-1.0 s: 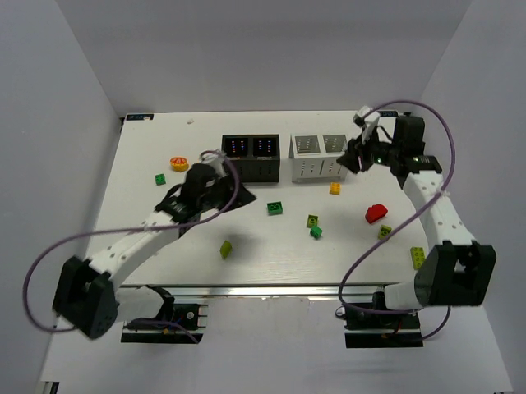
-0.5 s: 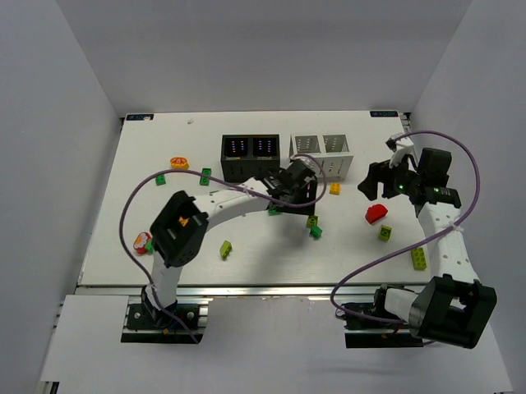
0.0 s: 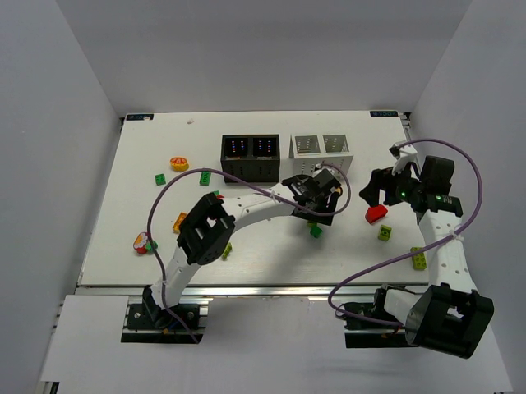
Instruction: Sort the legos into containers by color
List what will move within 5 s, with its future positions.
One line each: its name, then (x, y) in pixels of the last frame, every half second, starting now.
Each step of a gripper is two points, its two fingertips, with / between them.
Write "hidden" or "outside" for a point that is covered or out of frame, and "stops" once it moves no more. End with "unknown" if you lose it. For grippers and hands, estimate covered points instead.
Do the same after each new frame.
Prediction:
small lime green brick: (312, 221) hidden hidden hidden (345, 132) hidden hidden (338, 144) hidden hidden hidden
robot's left gripper: (305, 215)/(326, 221) (304, 218)/(319, 223) (313, 212)/(322, 215) (325, 147)/(333, 146) (340, 133)/(347, 132) (337, 132)/(345, 131) (331, 138)/(340, 137) (328, 136)/(341, 135) (303, 135)/(321, 135) (246, 184)/(270, 183) (236, 196)/(260, 193)
robot's right gripper: (361, 192)/(381, 186) (362, 193)/(382, 187) (365, 192)/(379, 187) (369, 190)/(369, 190) (366, 194)/(366, 194) (366, 194)/(366, 194) (366, 195)/(366, 195) (366, 195)/(366, 195) (376, 212)/(398, 204) (396, 243)/(423, 237) (399, 254)/(423, 250)

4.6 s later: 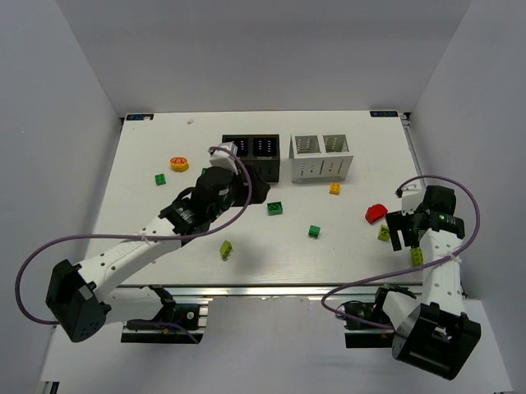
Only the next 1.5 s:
robot's left gripper: (245, 186)/(268, 185) (236, 196)/(260, 193) (235, 202)/(259, 199) (232, 208)/(256, 204)
robot's right gripper: (396, 245)/(423, 239) (399, 254)/(423, 251) (405, 258)/(430, 256) (407, 256)/(422, 256)

